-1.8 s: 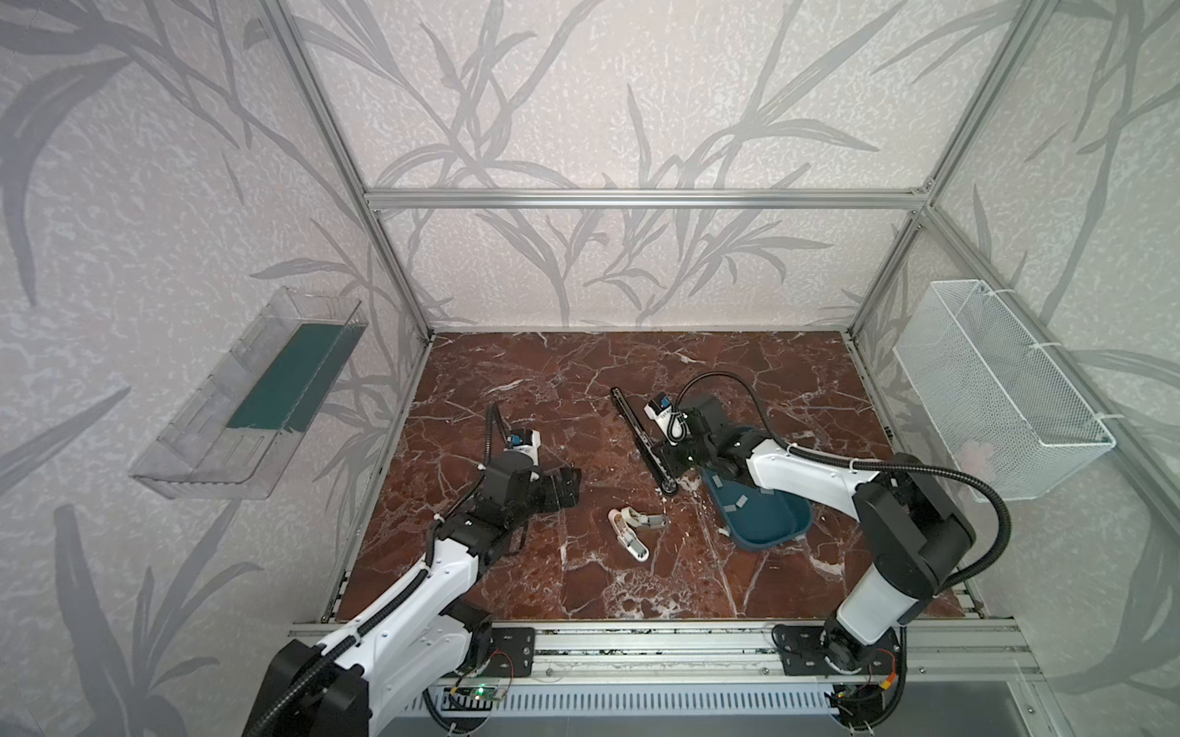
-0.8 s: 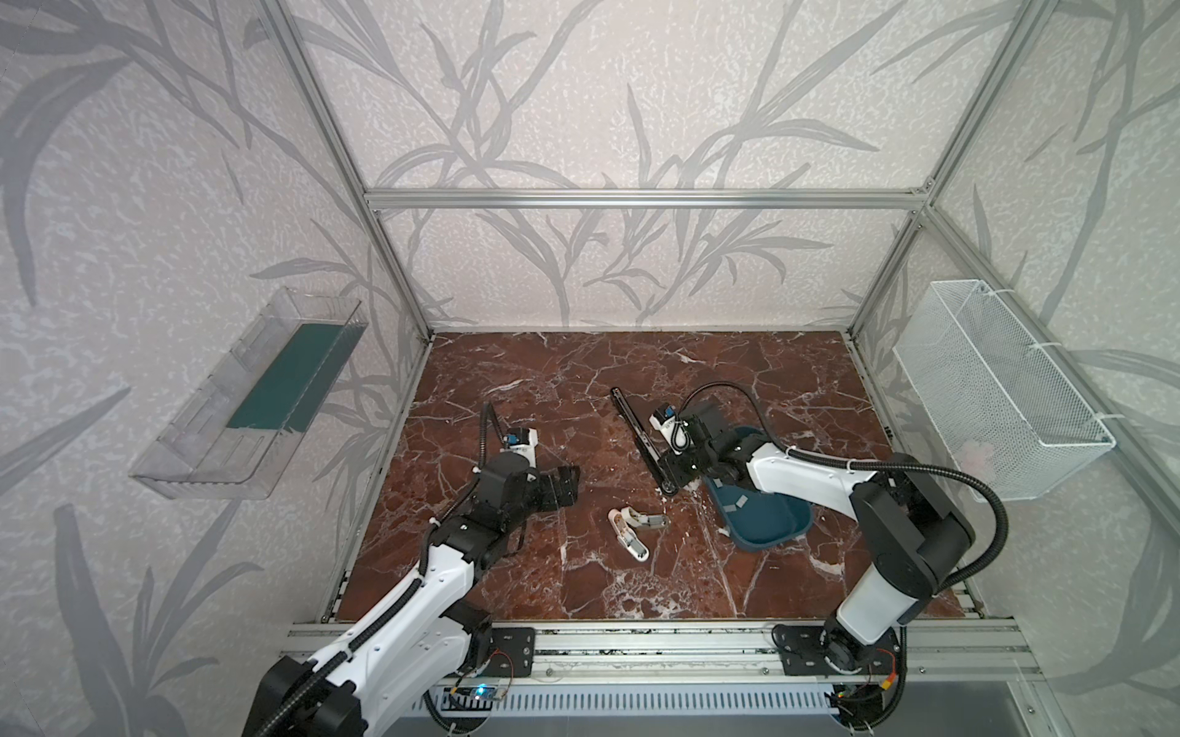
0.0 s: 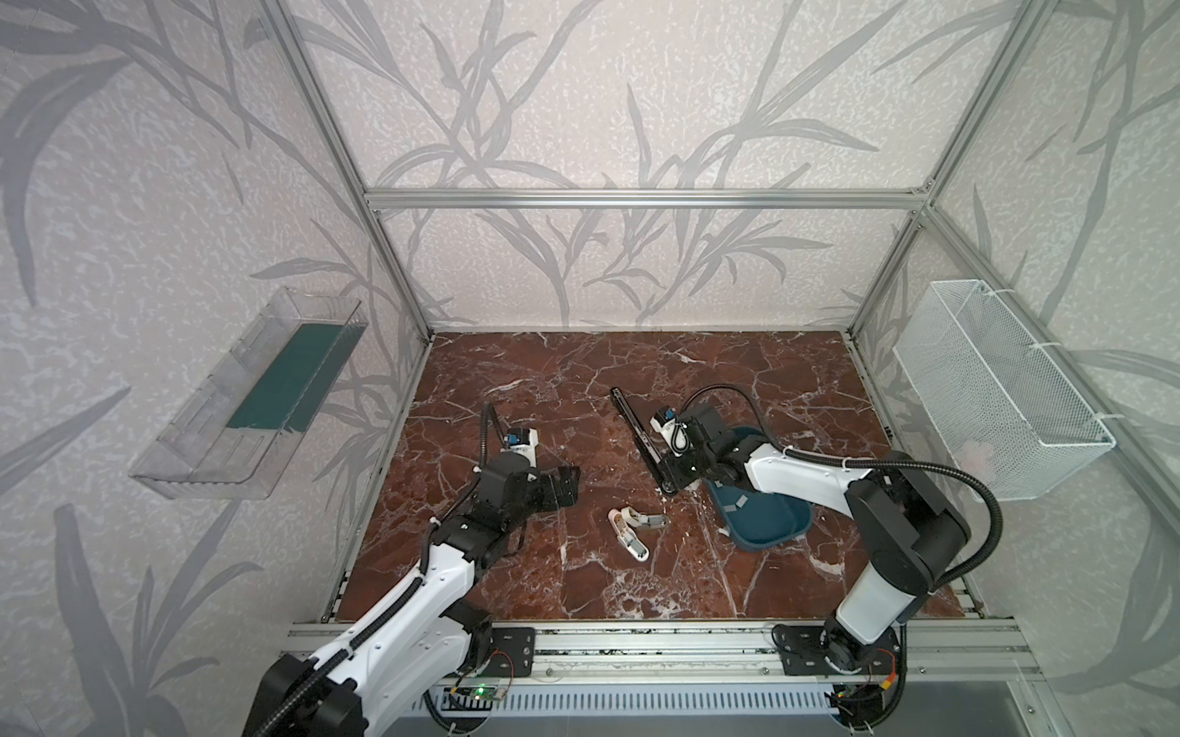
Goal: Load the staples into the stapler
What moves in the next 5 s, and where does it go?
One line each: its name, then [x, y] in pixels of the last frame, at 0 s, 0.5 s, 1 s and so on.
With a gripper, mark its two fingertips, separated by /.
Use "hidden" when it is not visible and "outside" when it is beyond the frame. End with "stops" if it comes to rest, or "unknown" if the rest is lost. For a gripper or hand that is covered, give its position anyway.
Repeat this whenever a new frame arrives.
right gripper: [667, 481]/[662, 470] [671, 488]/[664, 475] [674, 496]/[665, 480] [678, 504]/[666, 485] [676, 515]/[663, 493] [659, 536]/[646, 514] [655, 540]/[640, 520] [656, 537]/[643, 517] [661, 552]/[649, 532] [658, 566]/[645, 546] [649, 579]/[636, 558]

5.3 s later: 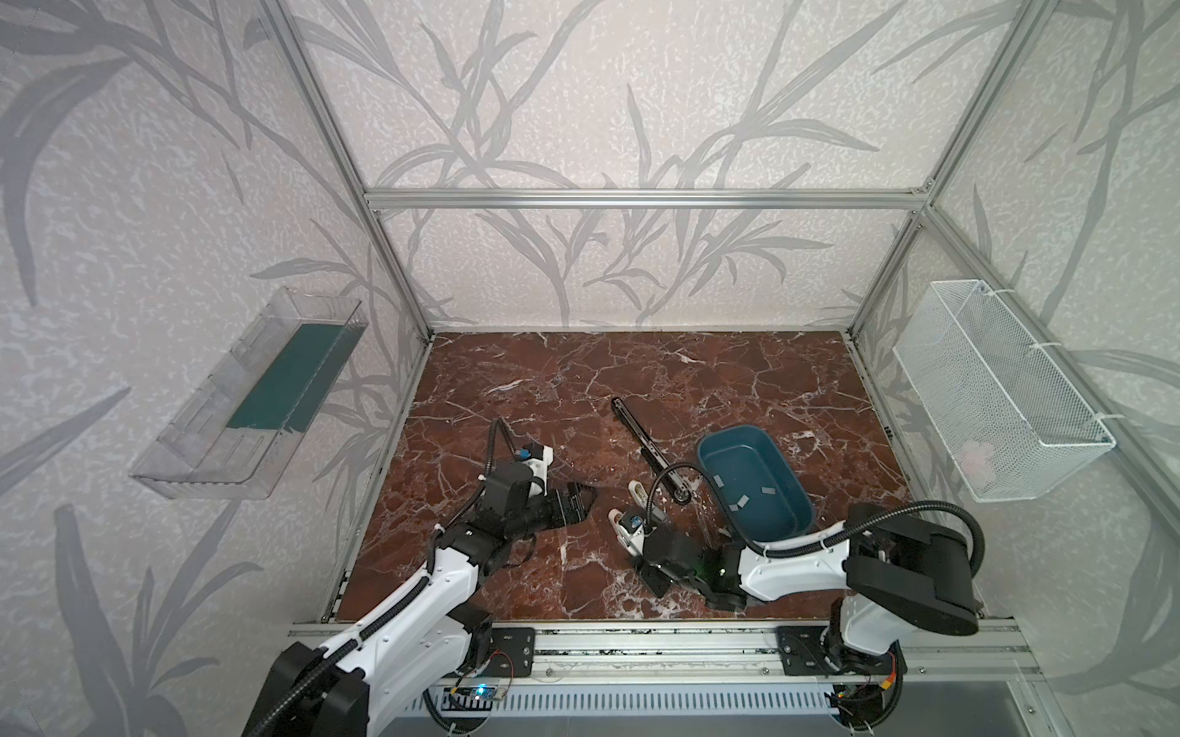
left gripper: [597, 488]/[588, 518] [604, 497]/[596, 526] [616, 511]/[610, 538] [616, 519]/[608, 548] [612, 527]/[600, 557] [608, 534]/[592, 565] [612, 538]/[595, 569] [614, 540]/[598, 569] [614, 527]/[599, 557] [613, 489]/[601, 521] [617, 472]/[605, 504]
right gripper: [645, 584]/[632, 562] [647, 586]/[634, 562] [646, 587]/[633, 563] [646, 586]/[633, 562] [647, 585]/[635, 560] [649, 583]/[636, 557] [648, 584]/[633, 559] [643, 585]/[628, 560] [641, 581]/[628, 557] [663, 569]/[650, 544] [670, 562]/[657, 535]

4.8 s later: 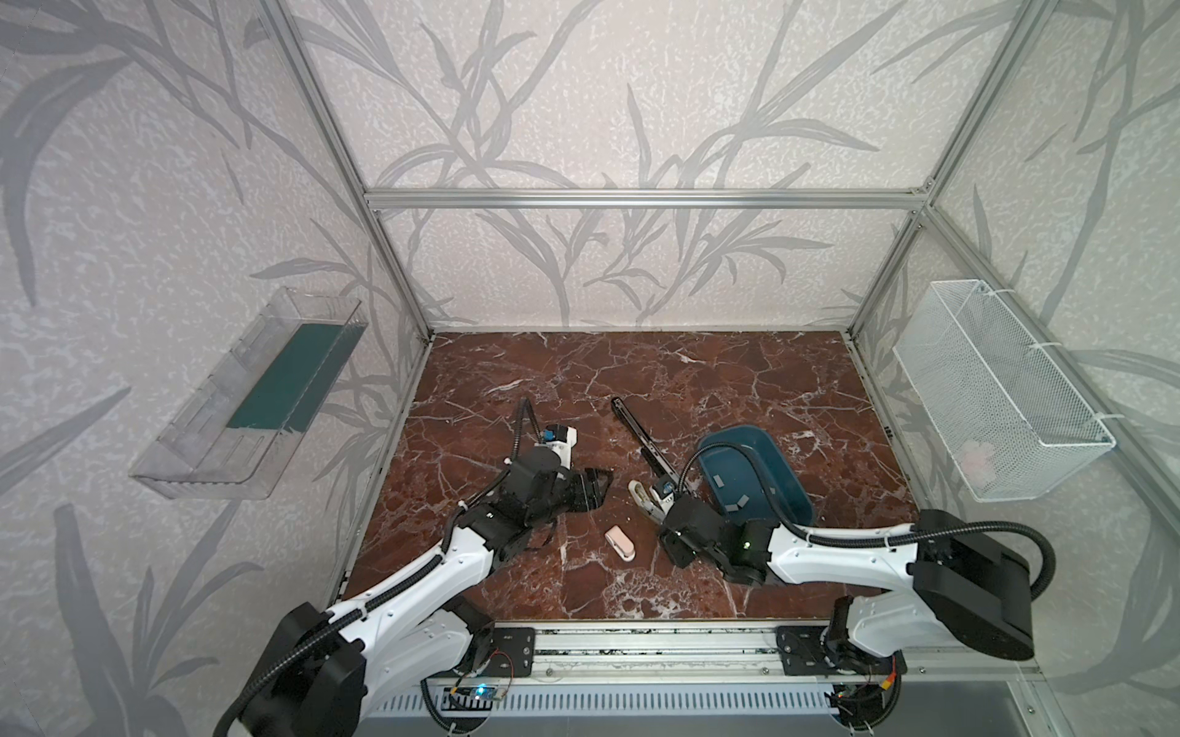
left gripper: [614, 472]/[603, 505] [620, 472]/[608, 502] [626, 478]/[616, 506] [634, 487]/[626, 514] [641, 496]/[635, 522] [646, 499]/[639, 524] [649, 499]/[640, 521] [646, 498]/[640, 521] [643, 486]/[637, 511] [635, 456]/[628, 483] [634, 440]/[628, 466]
right gripper: [673, 564]/[660, 538] [666, 560]/[653, 532] [664, 559]/[651, 531] [665, 559]/[651, 531] [665, 560]/[651, 531] [669, 559]/[654, 529] [673, 556]/[658, 527] [667, 555]/[653, 526] [662, 547]/[647, 518] [671, 527]/[656, 500] [678, 516]/[665, 490]

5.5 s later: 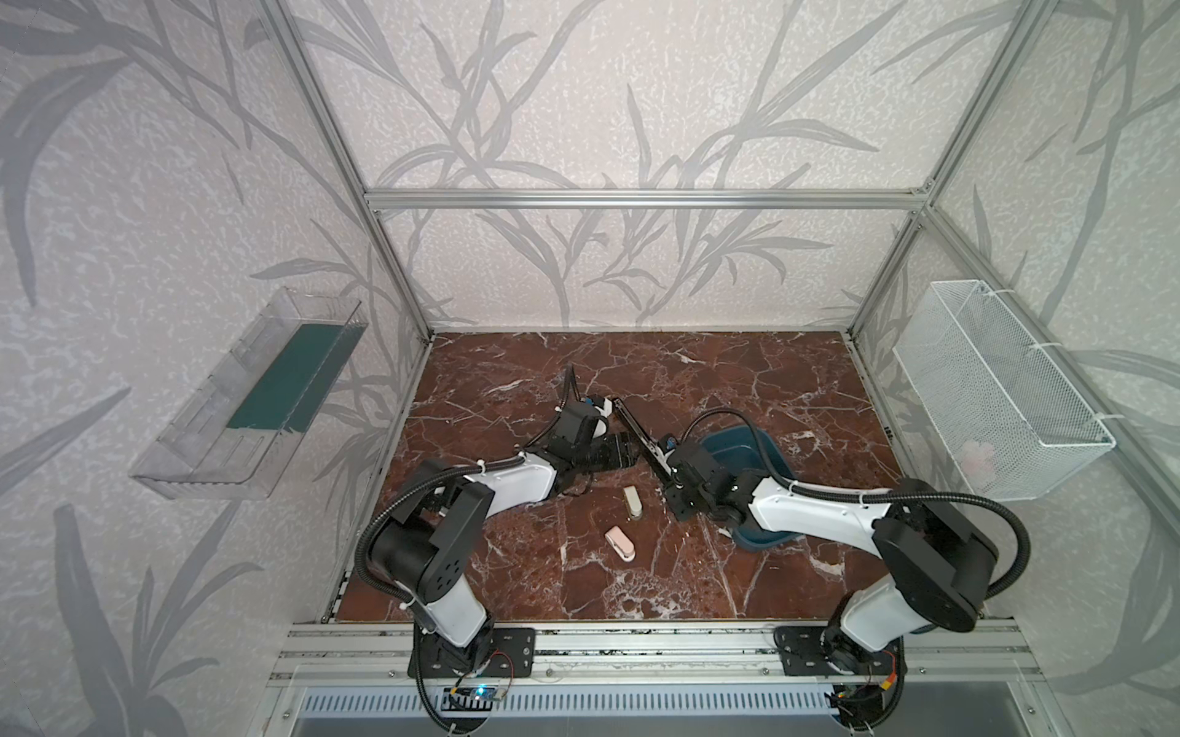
black stapler: [649, 451] [648, 452] [647, 454] [647, 455] [648, 453] [649, 453] [652, 465] [659, 478] stops
left gripper: [640, 440]/[634, 462] [645, 440]/[639, 462] [648, 436]/[642, 456] [650, 426]/[643, 444] [646, 418]/[642, 436] [645, 415]/[643, 434] [656, 437]/[648, 458] [667, 458]/[653, 482] [662, 467]/[649, 493] stops
right gripper: [677, 516]/[664, 490] [681, 519]/[667, 493] [678, 522]/[665, 496] [677, 525]/[664, 500] [678, 526]/[665, 500] [679, 528]/[666, 502] [683, 534]/[670, 507] [688, 540]/[675, 512] [690, 539]/[676, 511] [691, 532]/[678, 501] [678, 521]/[666, 490]

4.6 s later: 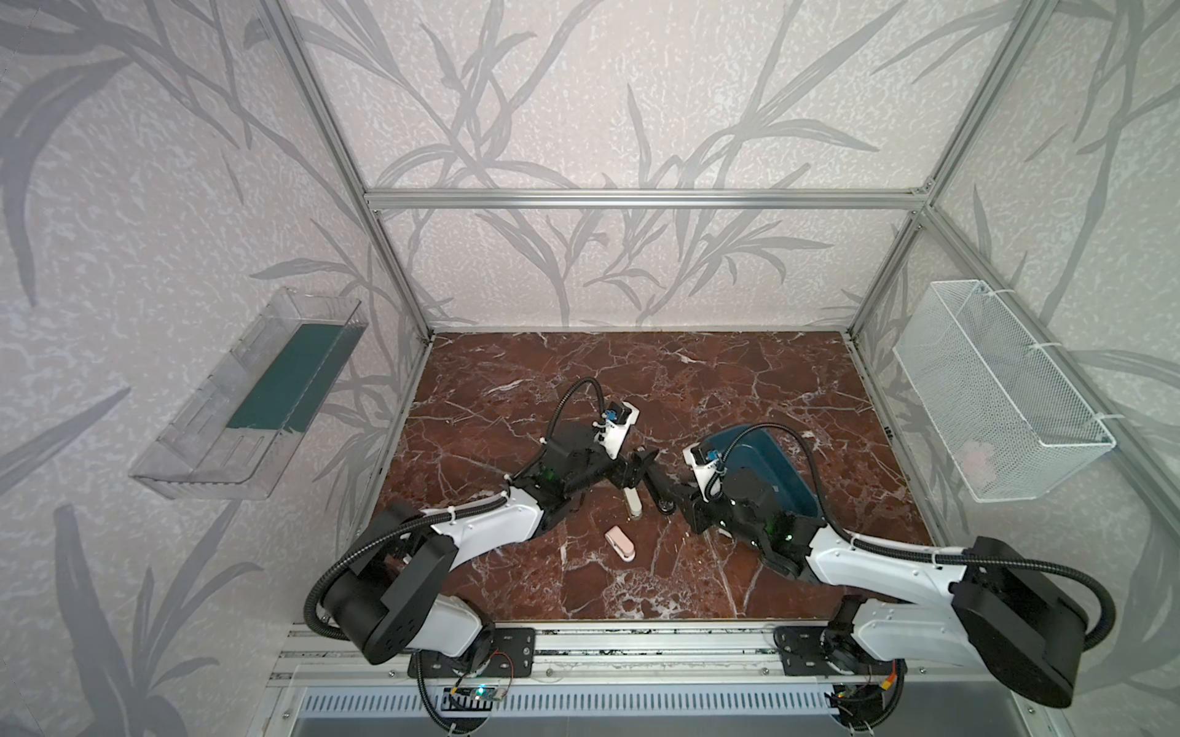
left gripper: [655, 455]/[647, 479] [657, 463]/[648, 487] [658, 466]/[649, 490] [658, 465]/[649, 489] [657, 461]/[649, 485] [614, 426]/[611, 453] [549, 441]/[549, 469] [530, 444]/[530, 472] [522, 429]/[525, 456] stops
right gripper: [693, 529]/[680, 497] [675, 520]/[662, 488] [666, 516]/[653, 485] [663, 515]/[652, 483] [660, 513]/[651, 481] [729, 476]/[725, 444] [768, 454]/[767, 425] [761, 460]/[759, 435] stops

